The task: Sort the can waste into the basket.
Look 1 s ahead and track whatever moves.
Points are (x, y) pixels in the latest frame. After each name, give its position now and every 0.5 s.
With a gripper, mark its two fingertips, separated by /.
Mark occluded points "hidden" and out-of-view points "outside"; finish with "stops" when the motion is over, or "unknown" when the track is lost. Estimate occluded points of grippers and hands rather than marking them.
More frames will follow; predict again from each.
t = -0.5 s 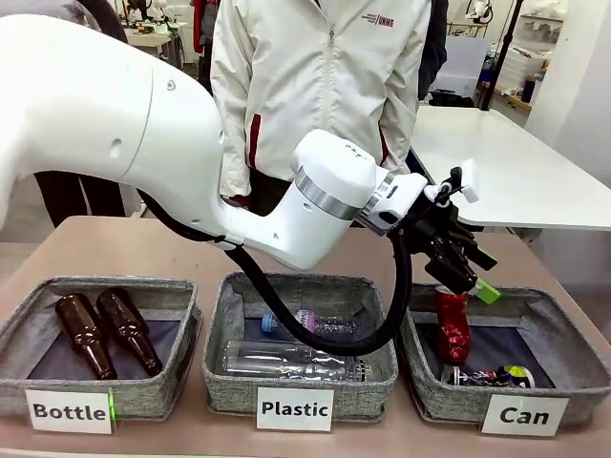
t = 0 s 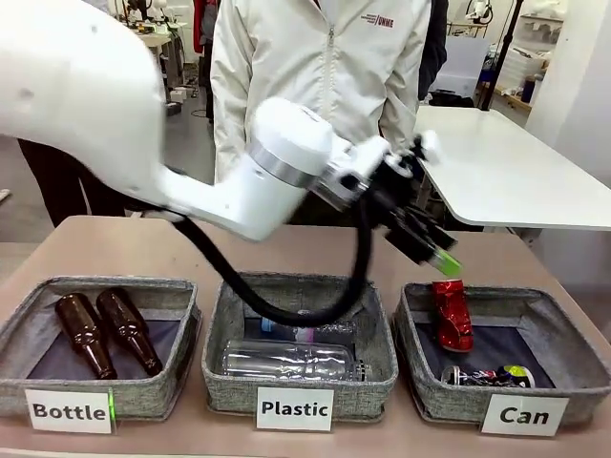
robot's left gripper: (458, 273)/(458, 247) (294, 185)/(293, 184) (117, 194)/(113, 216)
robot's right gripper: outside outside (483, 271)/(496, 235)

